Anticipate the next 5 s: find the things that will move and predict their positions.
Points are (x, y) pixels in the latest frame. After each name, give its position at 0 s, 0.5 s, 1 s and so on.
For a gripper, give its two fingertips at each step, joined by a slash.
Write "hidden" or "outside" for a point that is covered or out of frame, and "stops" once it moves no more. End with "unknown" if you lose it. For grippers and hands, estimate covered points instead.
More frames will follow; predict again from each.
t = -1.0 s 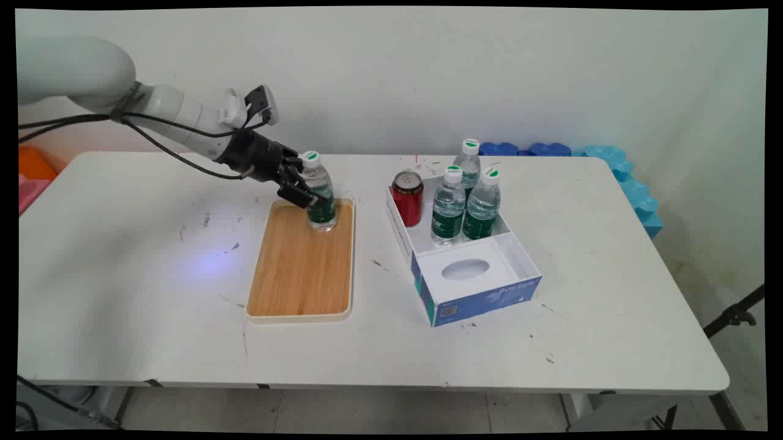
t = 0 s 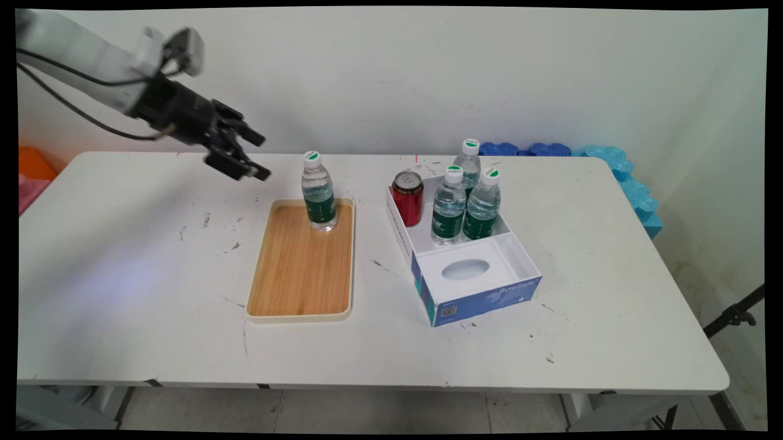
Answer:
black robot gripper: (267, 175)/(262, 141) (220, 165)/(225, 127) (174, 156)/(191, 115) (151, 153)/(174, 109) (158, 149)/(180, 105) (237, 147)/(238, 106) (322, 159)/(306, 120) (374, 173)/(353, 137) (414, 187)/(391, 153) (437, 201)/(415, 166) (446, 208)/(425, 174)

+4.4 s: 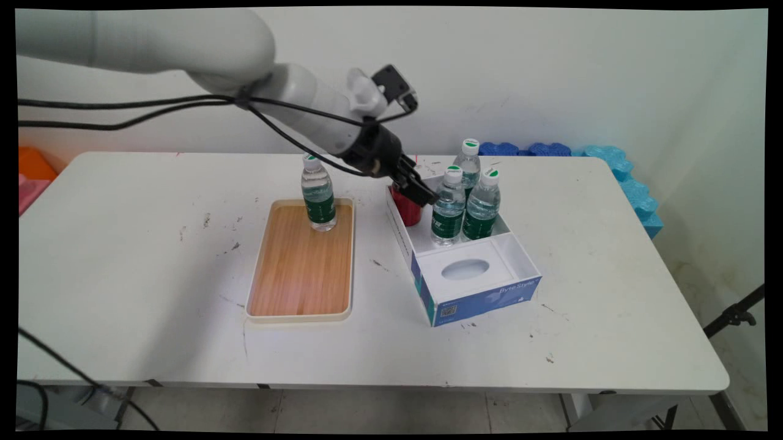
water bottle with green label: (449, 207) (449, 207) (449, 207) (449, 207) (449, 208) (443, 185) (437, 158) (391, 139) (344, 141) (315, 165) (315, 188)
black robot gripper: (436, 199)/(414, 165) (444, 207)/(423, 172) (452, 214)/(433, 180) (459, 220)/(441, 186) (456, 218)/(443, 191) (452, 194)/(439, 169) (448, 167)/(434, 142) (402, 151)/(391, 125) (354, 153)/(345, 127) (323, 176)/(315, 150) (322, 198)/(315, 172)

